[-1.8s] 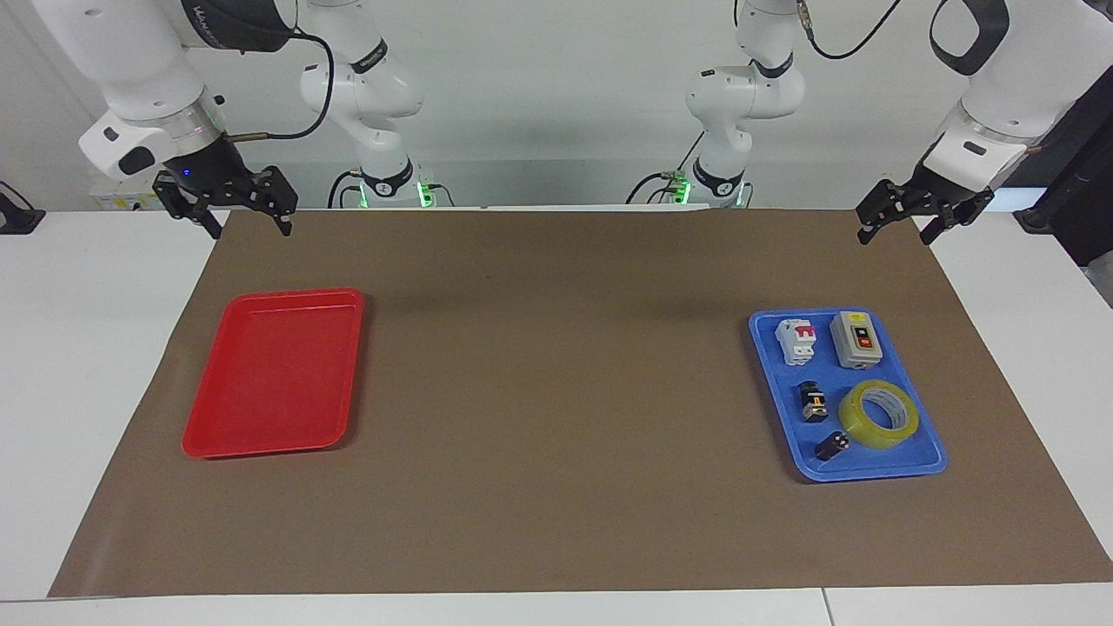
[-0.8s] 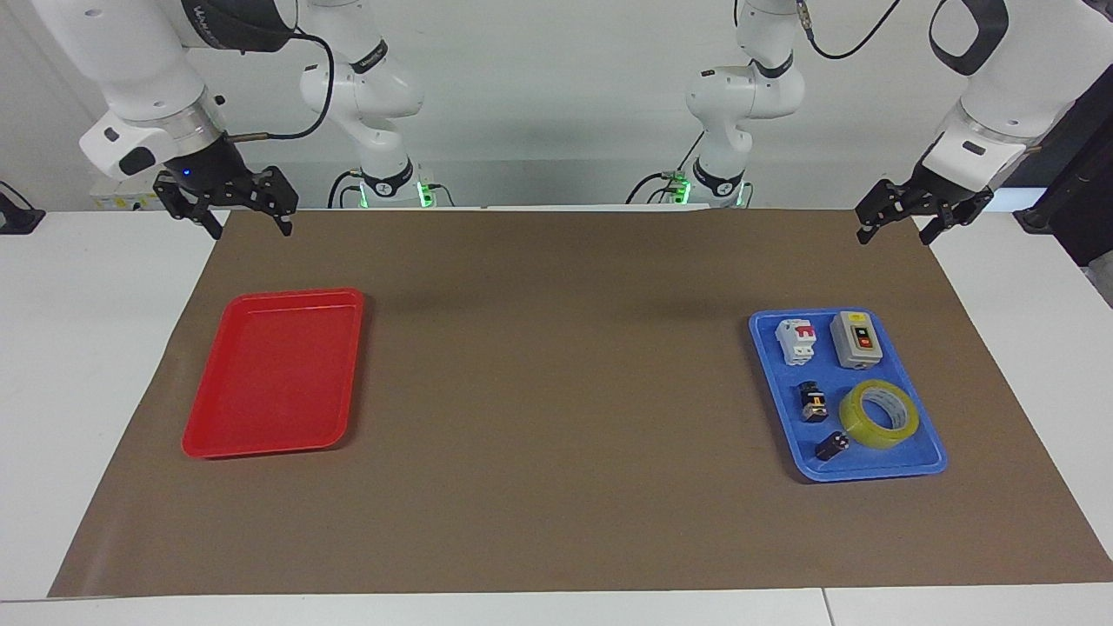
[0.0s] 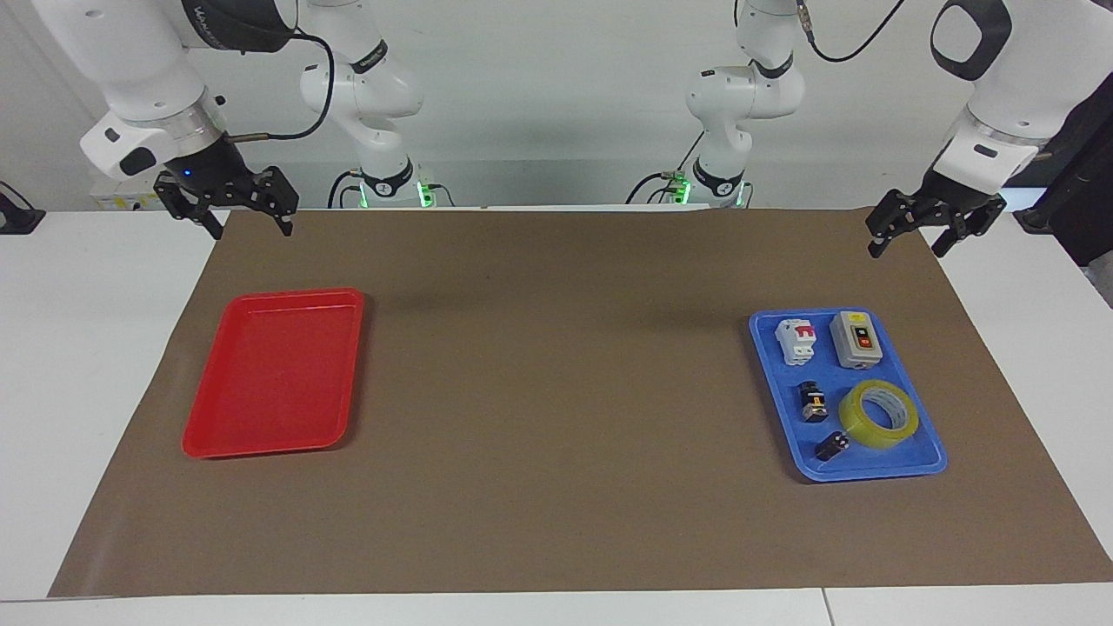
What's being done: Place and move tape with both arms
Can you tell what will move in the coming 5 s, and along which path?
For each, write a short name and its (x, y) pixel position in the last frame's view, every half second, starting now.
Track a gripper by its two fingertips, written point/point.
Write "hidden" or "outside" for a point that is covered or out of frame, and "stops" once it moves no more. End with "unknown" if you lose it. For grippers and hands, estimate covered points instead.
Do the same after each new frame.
yellow tape roll: (878, 414) (878, 414) (878, 414) (878, 414) (878, 414) (878, 414) (876, 403) (800, 377) (687, 373) (595, 372) (573, 366)
robot's left gripper: (879, 250)/(939, 249) (908, 333)/(964, 326) (910, 382)/(957, 370) (891, 401)/(929, 382) (882, 411)/(917, 391) (882, 409)/(904, 396) (894, 399)/(903, 395) (865, 361)/(875, 359) (708, 370)/(719, 367) (611, 376)/(621, 374) (584, 369)/(606, 364)

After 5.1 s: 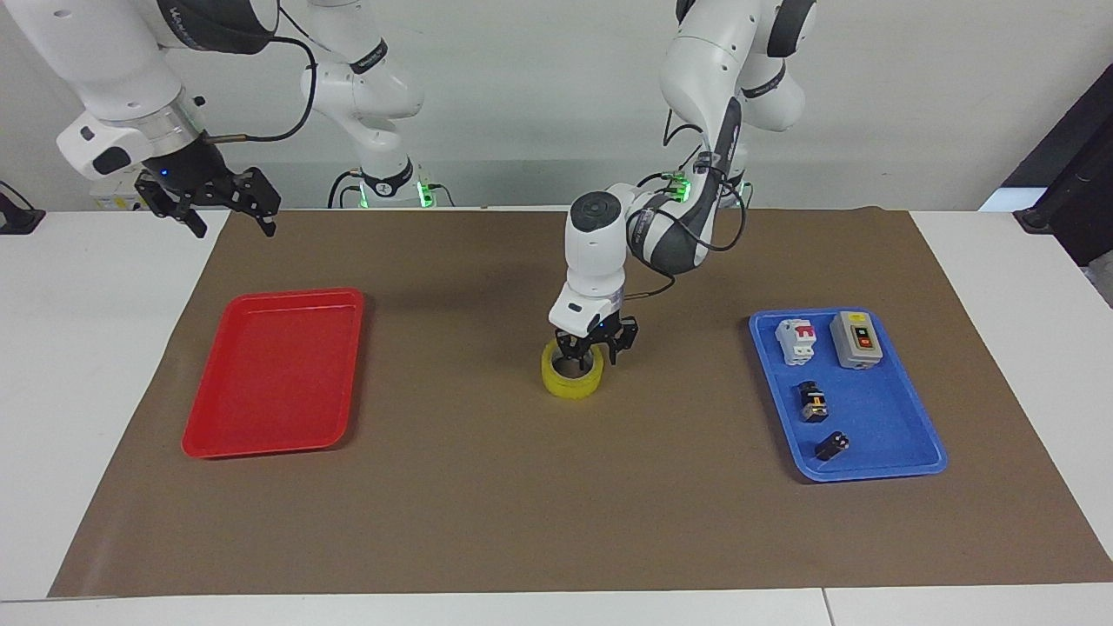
yellow tape roll: (572, 365) (572, 365) (572, 365) (572, 365) (572, 365) (572, 365) (523, 363) (373, 351) (290, 351) (275, 355) (279, 357)
robot's left gripper: (582, 369)/(610, 363) (642, 350)/(690, 338) (775, 314)/(826, 304) (866, 250)/(924, 244) (874, 235)/(932, 229) stops
robot's right gripper: (204, 231)/(268, 231) (254, 250)/(319, 242) (446, 338)/(502, 331) (514, 370)/(563, 364) (519, 368)/(560, 362) (538, 367)/(559, 363) (493, 371)/(504, 369) (323, 354)/(335, 351) (236, 367)/(248, 363) (243, 367)/(254, 363) (242, 369)/(261, 363)

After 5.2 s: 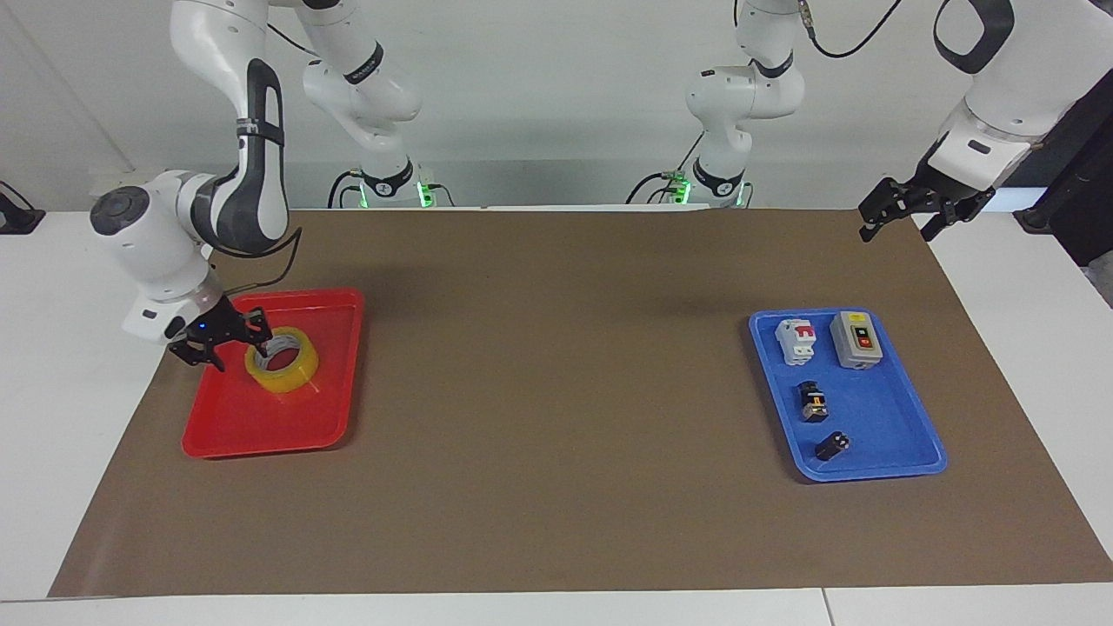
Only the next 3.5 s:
robot's right gripper: (222, 367)/(260, 355) (162, 305)/(228, 290) (180, 244)/(247, 237) (204, 221)/(267, 214) (212, 223)/(275, 216) (213, 229)/(279, 222) (205, 228)/(271, 222) (199, 228)/(266, 222)

